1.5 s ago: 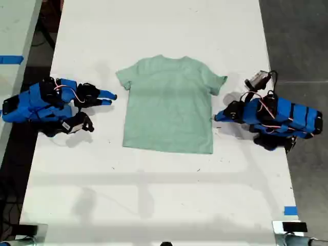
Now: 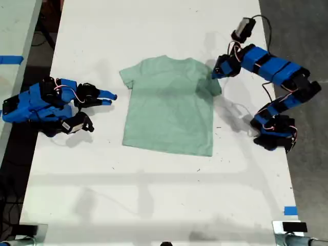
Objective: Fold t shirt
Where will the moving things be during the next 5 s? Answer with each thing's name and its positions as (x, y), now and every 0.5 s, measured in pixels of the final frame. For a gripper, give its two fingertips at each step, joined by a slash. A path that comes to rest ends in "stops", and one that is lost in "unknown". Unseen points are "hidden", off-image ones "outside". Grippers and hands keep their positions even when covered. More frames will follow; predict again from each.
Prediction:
robot's right gripper: (217, 73)/(216, 72) (201, 73)/(192, 70) (219, 107)/(218, 106) stops

